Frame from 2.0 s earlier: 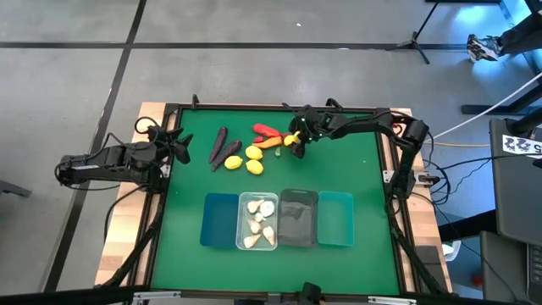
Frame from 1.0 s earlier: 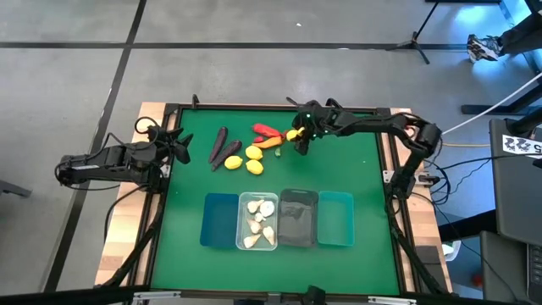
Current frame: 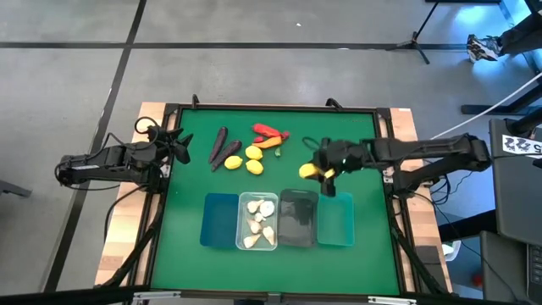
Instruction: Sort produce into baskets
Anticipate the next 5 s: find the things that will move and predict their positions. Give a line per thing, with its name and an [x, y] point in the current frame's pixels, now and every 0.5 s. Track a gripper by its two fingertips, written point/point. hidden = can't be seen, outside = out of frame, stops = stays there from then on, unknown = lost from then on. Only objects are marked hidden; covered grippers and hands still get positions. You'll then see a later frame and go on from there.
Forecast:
yellow lemon: [307, 171] [303, 182] [299, 193] [295, 204] [300, 220] [295, 223] stops
robot's right gripper: [306, 176]/[307, 166] [293, 197]/[294, 187] [293, 204]/[293, 194] [293, 207]/[293, 192] [284, 201]/[282, 185] [259, 170]/[262, 155] [248, 162]/[251, 148] [252, 170]/[254, 157] [254, 174]/[255, 161] [254, 173]/[255, 164] [254, 169]/[255, 160]

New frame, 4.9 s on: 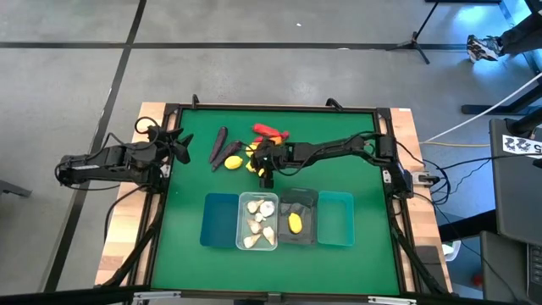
yellow lemon: [254, 166] [267, 167] [283, 180] [291, 197] [290, 199] [289, 202] stops
robot's right gripper: [254, 171]/[255, 162] [264, 163]/[264, 153] [286, 190]/[285, 179] [294, 201]/[294, 190] [290, 203]/[291, 193] [290, 204]/[292, 194] [287, 211]/[289, 199] [286, 212]/[287, 199] [286, 206]/[285, 191] [265, 170]/[267, 155] [250, 146]/[255, 134]

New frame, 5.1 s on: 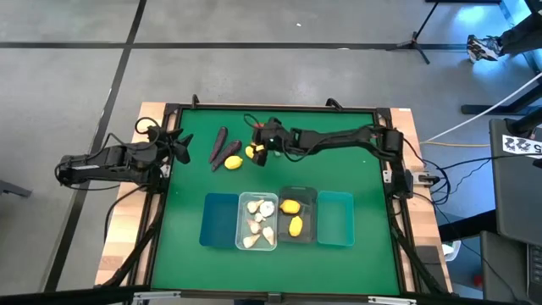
yellow lemon: [254, 152] [255, 152] [257, 152] [258, 151] [258, 149] [266, 150] [285, 165] hidden [302, 196] stops
robot's right gripper: [250, 144]/[255, 133] [247, 150]/[252, 139] [252, 154]/[258, 143] [255, 152]/[259, 145] [253, 151]/[257, 144] [259, 152]/[261, 144] [286, 182]/[286, 171] [295, 208]/[296, 196] [298, 199]/[301, 189] [297, 201]/[299, 191] [297, 204]/[300, 192]

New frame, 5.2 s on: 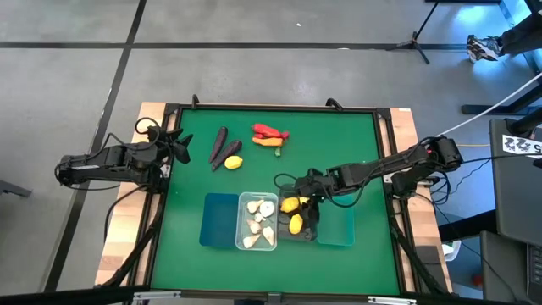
yellow lemon: [234, 162] [234, 162] [234, 162] [234, 162] [234, 162] [233, 162] [233, 162] [235, 158] [237, 151] [246, 161] [280, 209]
robot's right gripper: [298, 207]/[300, 195] [284, 203]/[284, 189] [258, 181]/[256, 166] [237, 169]/[238, 150] [231, 169]/[230, 151] [230, 170]/[229, 153] [232, 169]/[232, 156] [232, 166]/[232, 157] [232, 158]/[232, 148] [244, 164]/[241, 152] [290, 224]/[282, 213]

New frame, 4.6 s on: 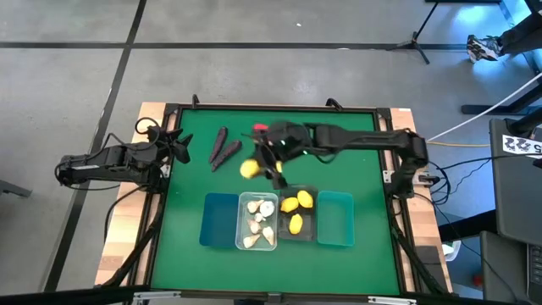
yellow lemon: [250, 169] [287, 219] [299, 230] [299, 209] [302, 208] [303, 213] stops
robot's right gripper: [249, 175]/[246, 163] [298, 234]/[290, 223] [305, 241]/[299, 230] [299, 212]/[296, 202] [305, 213]/[304, 203] [305, 220]/[303, 209] [305, 222]/[302, 207] [297, 206]/[293, 190] [270, 163]/[270, 146] [259, 141]/[263, 127] [261, 143]/[266, 131]

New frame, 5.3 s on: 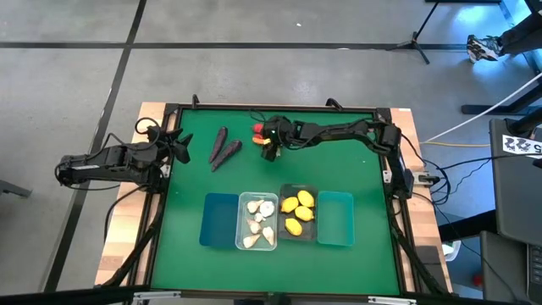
orange chili pepper: [268, 141] [267, 143] [266, 144] [265, 145] hidden hidden [296, 192] [327, 172] [342, 200] [335, 207] [330, 213]
robot's right gripper: [262, 143]/[268, 132] [273, 152]/[278, 140] [275, 149]/[277, 143] [274, 149]/[276, 144] [265, 152]/[266, 146] [282, 177]/[282, 170] [313, 196]/[313, 188] [331, 182]/[336, 177] [345, 212]/[351, 210] [332, 223]/[338, 222] [331, 228]/[336, 228]

